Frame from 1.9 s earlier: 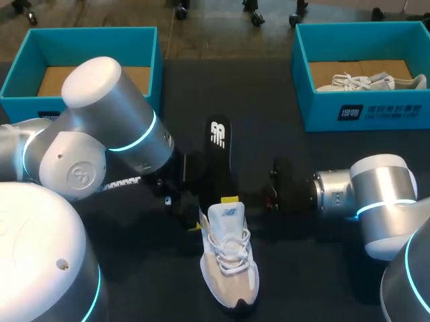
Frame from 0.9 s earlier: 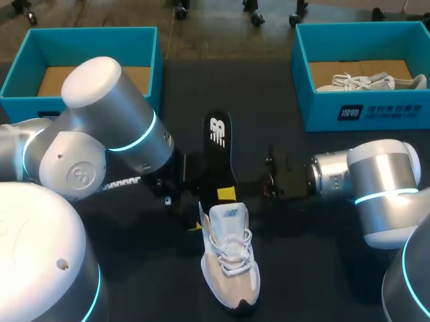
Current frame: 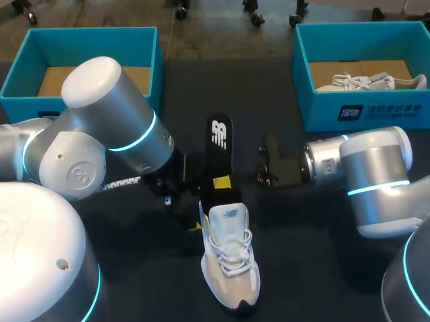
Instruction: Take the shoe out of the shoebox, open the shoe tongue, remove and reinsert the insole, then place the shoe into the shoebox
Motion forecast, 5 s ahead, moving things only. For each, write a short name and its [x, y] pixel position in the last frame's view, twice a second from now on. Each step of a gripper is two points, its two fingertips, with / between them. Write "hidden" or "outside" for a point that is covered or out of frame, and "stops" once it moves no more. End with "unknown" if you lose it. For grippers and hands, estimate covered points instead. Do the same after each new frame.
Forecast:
black insole with white logo: [222, 179] [225, 194] [226, 194] [226, 194] [227, 203] [228, 213] [229, 213] [229, 213] [229, 220] [228, 228] [229, 233]
robot's right gripper: [214, 185]/[214, 185] [218, 201]/[218, 201] [216, 203]/[216, 202] [213, 192]/[213, 190] [215, 187]/[215, 186] [214, 203]/[214, 203] [211, 193]/[211, 191] [217, 187]/[217, 186] [213, 201]/[214, 201] [212, 205]/[212, 204] [218, 193]/[218, 192]

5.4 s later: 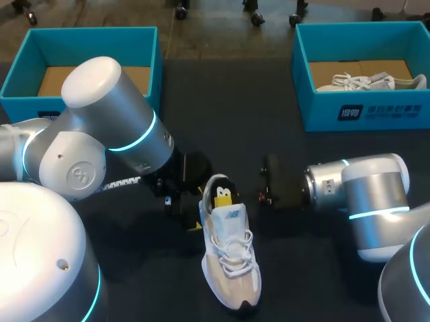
robot's left gripper: [198, 196]/[198, 227] [198, 196]/[198, 227] [198, 196]/[198, 227] [198, 196]/[198, 227] [198, 196]/[198, 227] [192, 191]/[193, 222] [175, 184]/[178, 215] [160, 172]/[163, 202] [137, 158]/[138, 187] [108, 131]/[100, 156] [102, 123]/[89, 146]
robot's right gripper: [215, 203]/[215, 203] [213, 206]/[213, 204] [219, 194]/[219, 193] [214, 206]/[214, 206] [215, 205]/[215, 202] [217, 197]/[219, 192] [223, 183]/[224, 181] [231, 163]/[234, 166] [227, 147]/[237, 150] [222, 126]/[230, 128] [229, 126]/[229, 126]

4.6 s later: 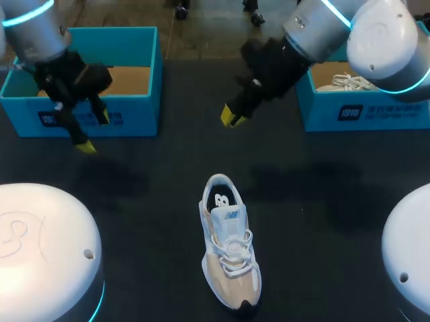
robot's left gripper: [104, 126]/[92, 151] [100, 121]/[85, 145] [85, 104]/[60, 125] [87, 98]/[61, 118] [77, 88]/[50, 108] stops
robot's right gripper: [223, 123]/[228, 124] [229, 127]/[229, 127] [213, 147]/[213, 147] [212, 152]/[212, 152] [218, 180]/[218, 180] [220, 187]/[220, 187] [220, 192]/[220, 192] [231, 200]/[231, 200] [234, 209]/[234, 209] [234, 213]/[234, 213] [223, 206]/[223, 206]

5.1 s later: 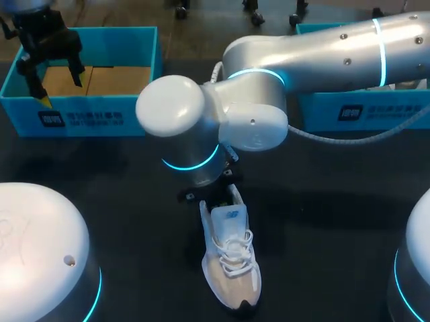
robot's right gripper: [219, 206]/[219, 206] [217, 210]/[217, 210] [223, 204]/[223, 204] [216, 220]/[232, 214] [206, 223]/[241, 209] [205, 225]/[241, 213] [203, 238]/[242, 227] [219, 226]/[227, 224] [222, 225]/[230, 222] [220, 219]/[228, 215] [214, 206]/[229, 190]

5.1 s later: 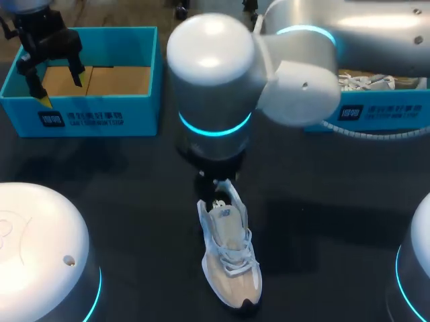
white and beige sneaker: [230, 241] [230, 241] [230, 241] [230, 241] [230, 241] [230, 240] [238, 227] [259, 200] [269, 186] [278, 172] [298, 133]
black insole with white logo: [230, 246] [230, 246] [230, 246] [230, 246] [230, 246] [230, 245] [238, 232] [259, 205] [269, 192] [278, 178] [298, 139]
robot's left gripper: [78, 88]/[51, 107] [78, 88]/[51, 107] [78, 88]/[50, 107] [78, 88]/[51, 107] [78, 88]/[51, 107] [78, 88]/[51, 107] [78, 88]/[51, 107] [78, 88]/[51, 107] [69, 82]/[48, 101] [49, 68]/[43, 85] [27, 64]/[39, 76]
robot's right gripper: [213, 201]/[230, 180] [215, 201]/[222, 164] [216, 198]/[208, 163] [224, 199]/[218, 167] [227, 198]/[222, 169] [219, 196]/[216, 173] [218, 185]/[217, 181] [250, 146]/[249, 141] [269, 112]/[269, 107] [270, 113]/[270, 108] [291, 75]/[290, 70]

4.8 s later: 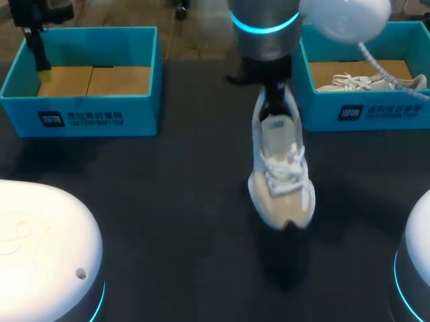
white and beige sneaker: [281, 158] [325, 94] [329, 87] [357, 45] [367, 27] [365, 25] [396, 8] [396, 8] [391, 10] [385, 8] [382, 2]
black insole with white logo: [281, 164] [325, 101] [329, 94] hidden hidden hidden hidden hidden hidden hidden hidden
robot's left gripper: [42, 67]/[47, 82] [16, 59]/[38, 66] [10, 61]/[45, 61] [2, 57]/[40, 49] [3, 57]/[40, 46] [7, 53]/[45, 48] stops
robot's right gripper: [276, 100]/[276, 95] [316, 45]/[315, 40] [324, 37]/[324, 32] outside outside outside outside outside outside outside outside

